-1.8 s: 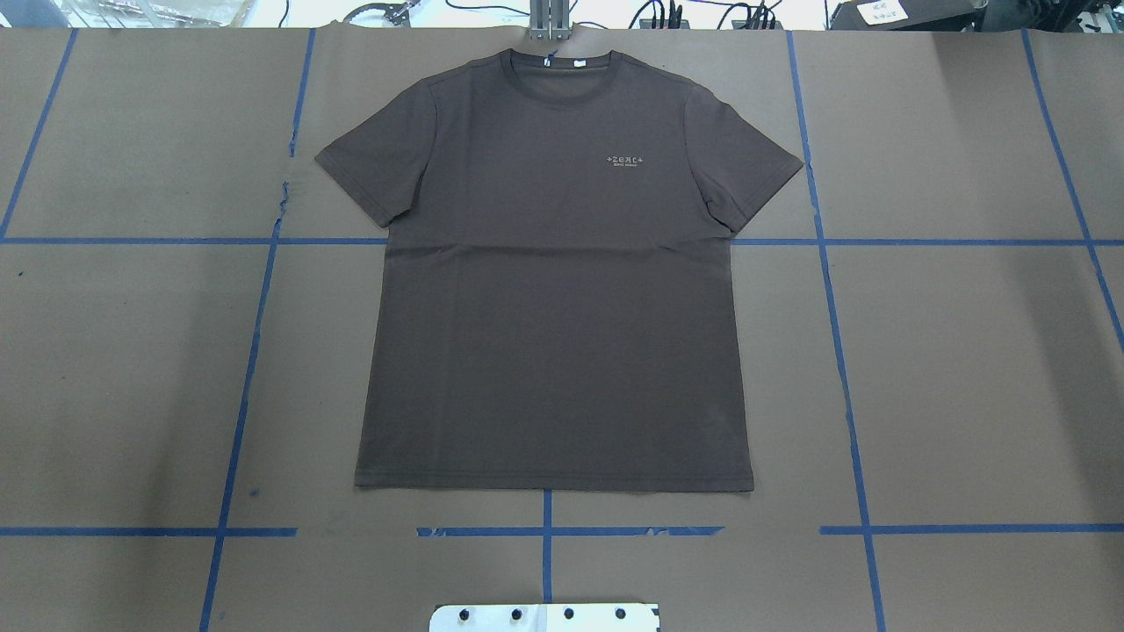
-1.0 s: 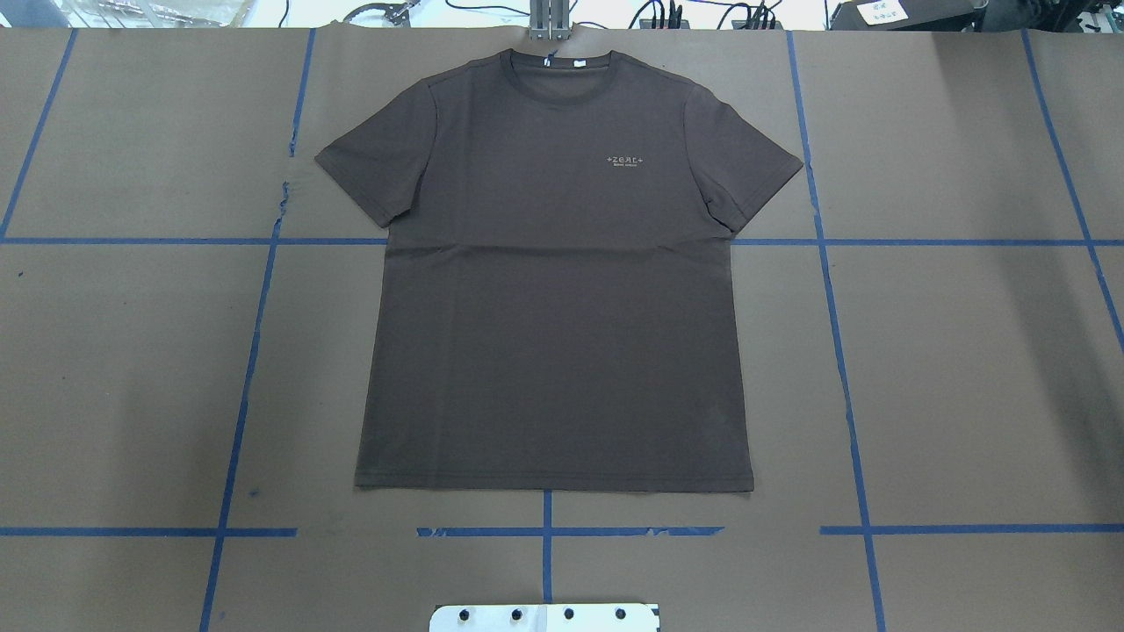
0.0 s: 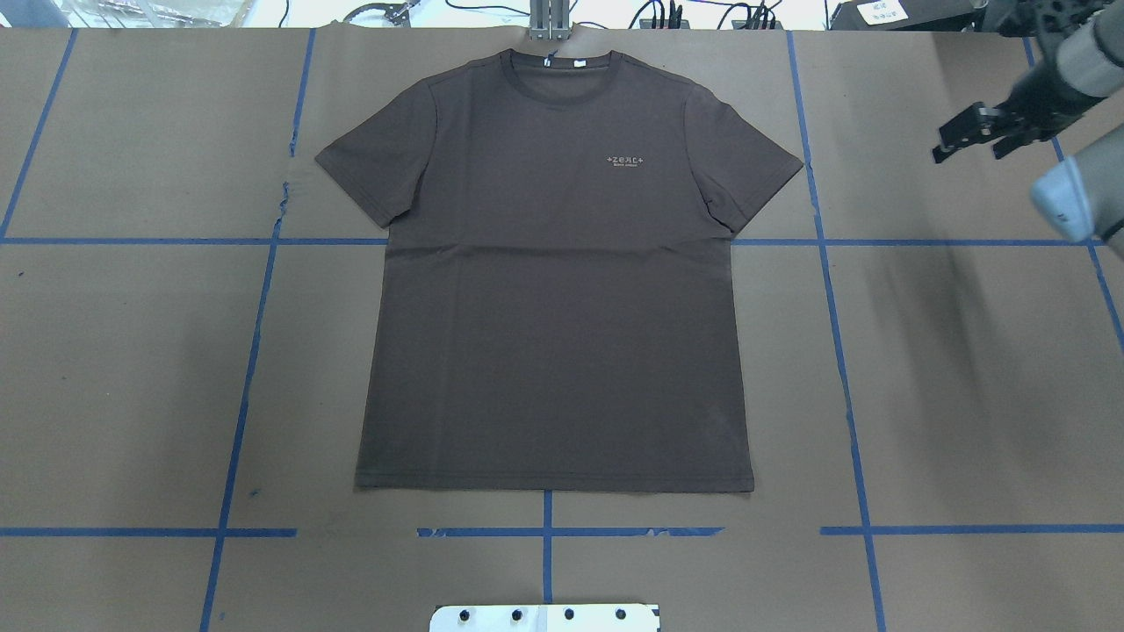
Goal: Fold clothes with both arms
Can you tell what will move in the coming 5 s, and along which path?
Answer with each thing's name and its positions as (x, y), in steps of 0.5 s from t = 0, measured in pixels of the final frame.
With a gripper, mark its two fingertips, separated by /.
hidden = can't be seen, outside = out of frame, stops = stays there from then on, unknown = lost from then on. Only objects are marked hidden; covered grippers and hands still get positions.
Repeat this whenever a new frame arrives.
robot's left gripper: outside outside outside outside outside outside outside outside outside outside (53, 85)/(123, 91)
robot's right gripper: (928, 159)/(984, 156) (794, 162)/(848, 166) (767, 163)/(822, 168) (771, 166)/(825, 170) (777, 167)/(818, 171) (788, 167)/(802, 169) (772, 150)/(773, 150) (676, 129)/(676, 129) (617, 141)/(623, 142) (595, 133)/(647, 136) (663, 122)/(728, 131)

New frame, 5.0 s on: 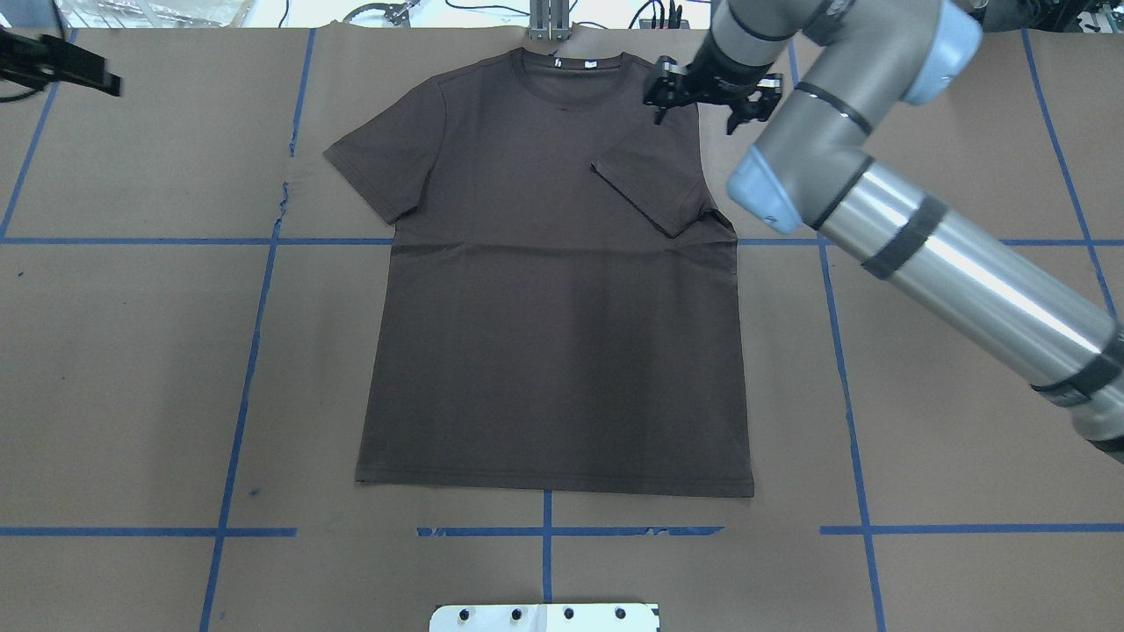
robot's left gripper: (53, 85)/(123, 91) (261, 143)/(321, 133) (302, 139)/(357, 130) (304, 139)/(359, 132) (310, 145)/(364, 139) (318, 145)/(366, 140) (320, 147)/(364, 142) (320, 148)/(362, 143) (328, 147)/(357, 143) (346, 142)/(348, 142) (395, 114)/(396, 114)
robot's right gripper: (663, 122)/(728, 131) (734, 146)/(806, 149) stops

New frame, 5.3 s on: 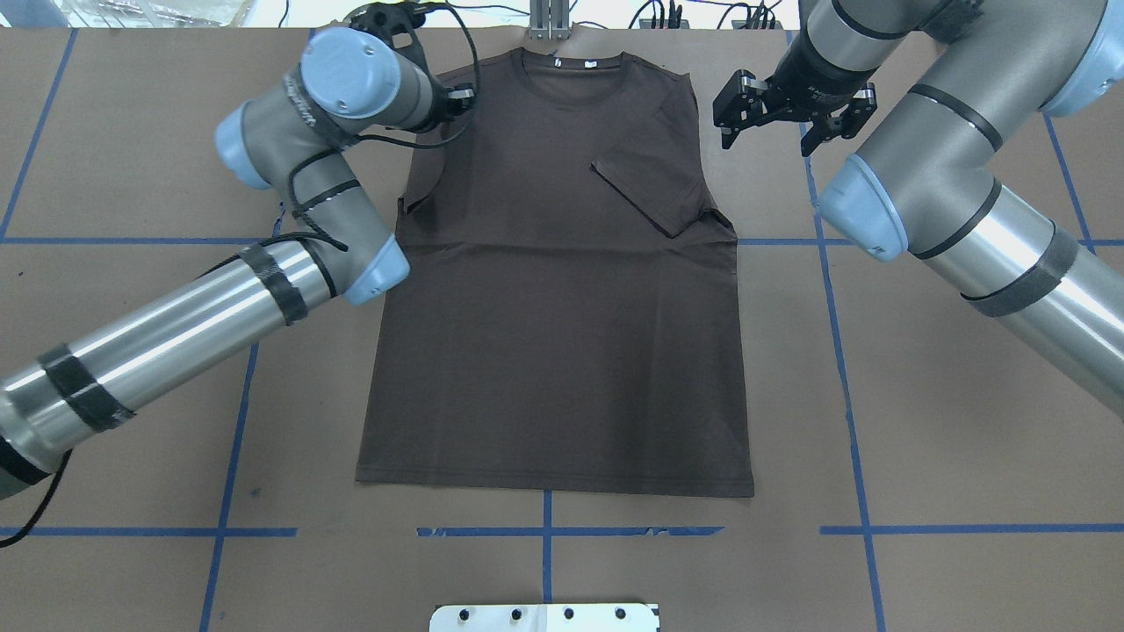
robot's left gripper: (448, 116)/(449, 115) (498, 134)/(500, 133) (493, 136)/(520, 127) (437, 181)/(495, 171) (345, 213)/(411, 215) (331, 217)/(399, 218) stops
robot's right gripper: (728, 144)/(801, 150) (737, 137)/(810, 144) (736, 138)/(808, 145) (725, 197)/(797, 207) (723, 329)/(788, 345) (718, 434)/(781, 447) (705, 465)/(771, 475) (702, 476)/(767, 487) (709, 479)/(772, 490) (722, 482)/(759, 489) (731, 485)/(736, 486)

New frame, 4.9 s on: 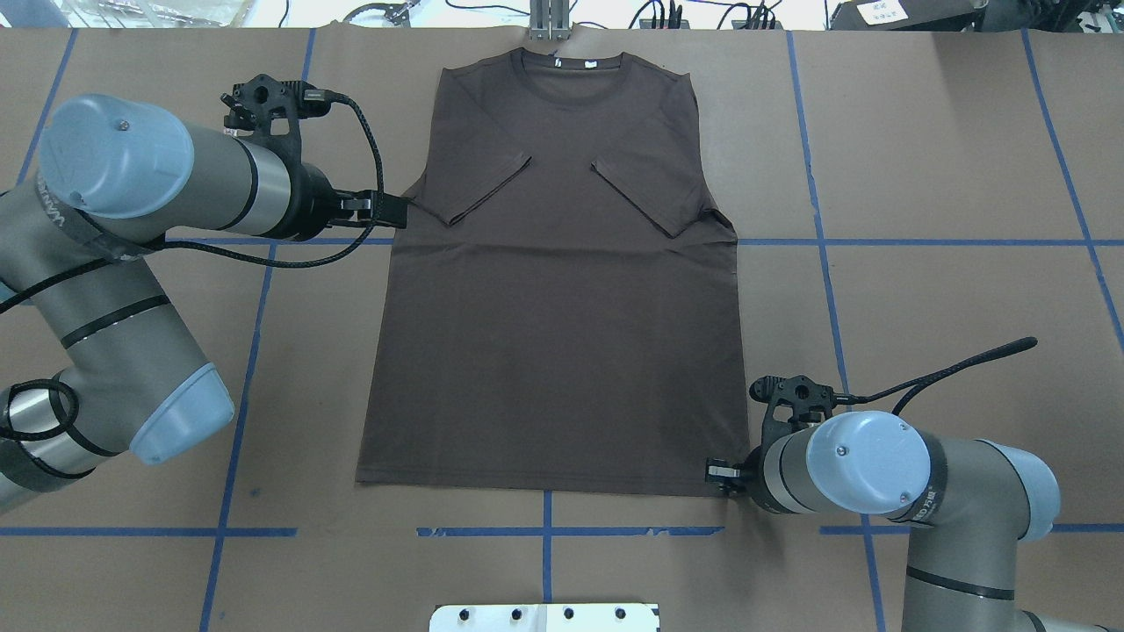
robot's left gripper: (334, 218)/(402, 219) (335, 219)/(402, 220) (352, 316)/(417, 301) (340, 438)/(402, 412) (331, 504)/(395, 476) (336, 513)/(400, 485) (329, 495)/(393, 466) (329, 485)/(392, 456) (346, 476)/(385, 458) (357, 472)/(380, 461) (382, 461)/(383, 460)
robot's right gripper: (725, 483)/(747, 487) (730, 485)/(732, 485) (717, 478)/(718, 478) (703, 470)/(704, 470) (693, 468)/(695, 468) stops

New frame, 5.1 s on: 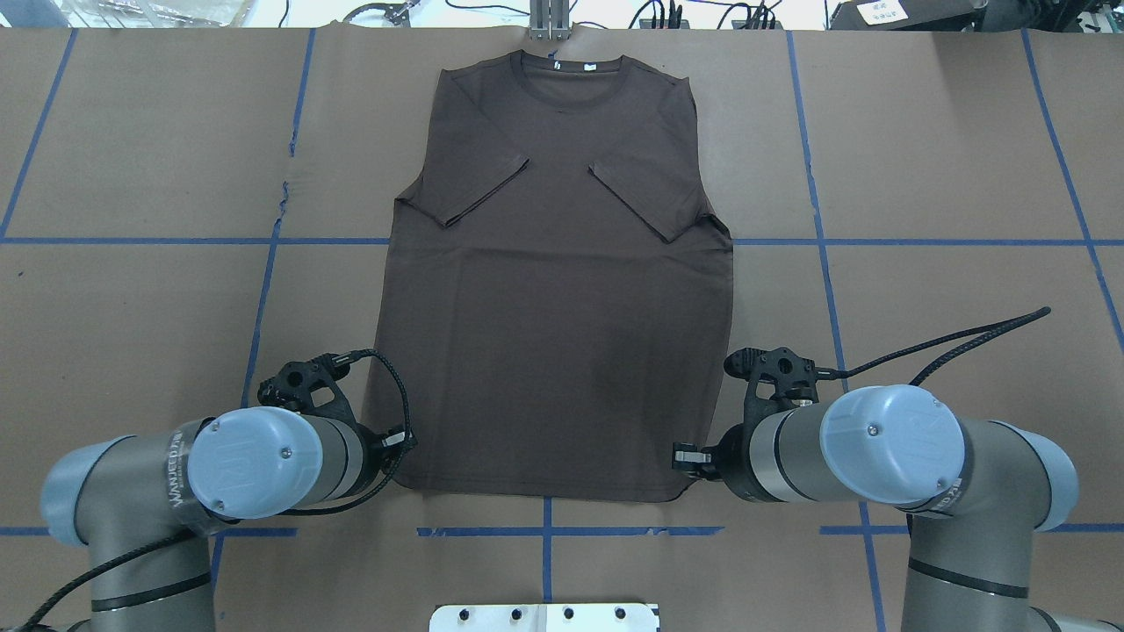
dark brown T-shirt: (557, 290) (559, 310) (554, 356) (545, 418) (544, 362) (537, 328) (533, 309) (529, 300) stops
robot's left gripper: (383, 458)/(385, 457) (384, 459)/(386, 459) (366, 529)/(368, 528) (348, 625)/(350, 624) (326, 468)/(328, 467) (339, 308)/(341, 308) (332, 236)/(334, 236) (348, 210)/(350, 210) (361, 204)/(363, 204) (354, 197)/(377, 194) (336, 183)/(399, 172)
robot's right gripper: (692, 470)/(693, 470) (694, 491)/(696, 491) (734, 543)/(736, 543) (745, 565)/(747, 565) (728, 433)/(730, 433) (727, 298)/(728, 298) (714, 241)/(716, 241) (702, 214)/(704, 214) (689, 204)/(690, 204) (686, 202)/(689, 202) (666, 226)/(715, 232)

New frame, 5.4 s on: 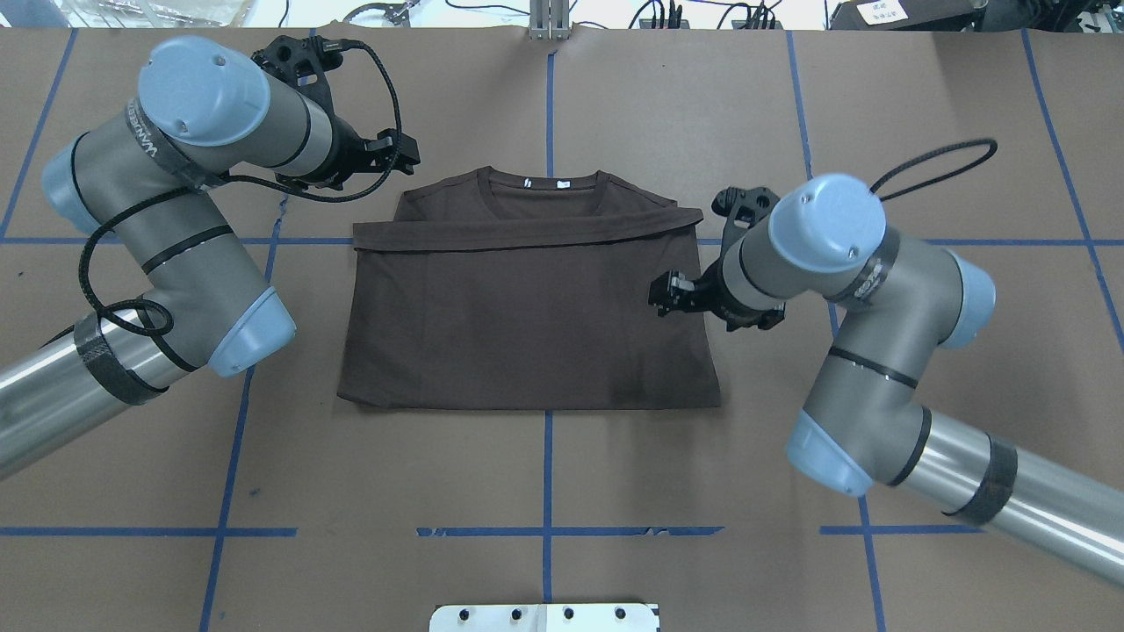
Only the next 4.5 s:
dark brown T-shirt: (529, 300) (529, 300) (530, 302) (564, 331) (597, 360) (630, 390) (647, 416) (662, 441) stops
robot's left gripper: (343, 182)/(407, 168) (349, 177)/(414, 162) (352, 174)/(417, 158) (353, 173)/(418, 158) (354, 173)/(420, 157) (361, 172)/(427, 154) (375, 189)/(440, 169) (419, 337)/(480, 305) (426, 441)/(482, 403) (429, 475)/(483, 438)
robot's right gripper: (663, 309)/(726, 323) (676, 362)/(739, 375) (679, 393)/(735, 403) (696, 407)/(704, 408) (714, 414)/(716, 415) (811, 538)/(814, 539) (818, 604)/(844, 609) (754, 451)/(821, 476) (741, 352)/(809, 386) (737, 335)/(805, 371)

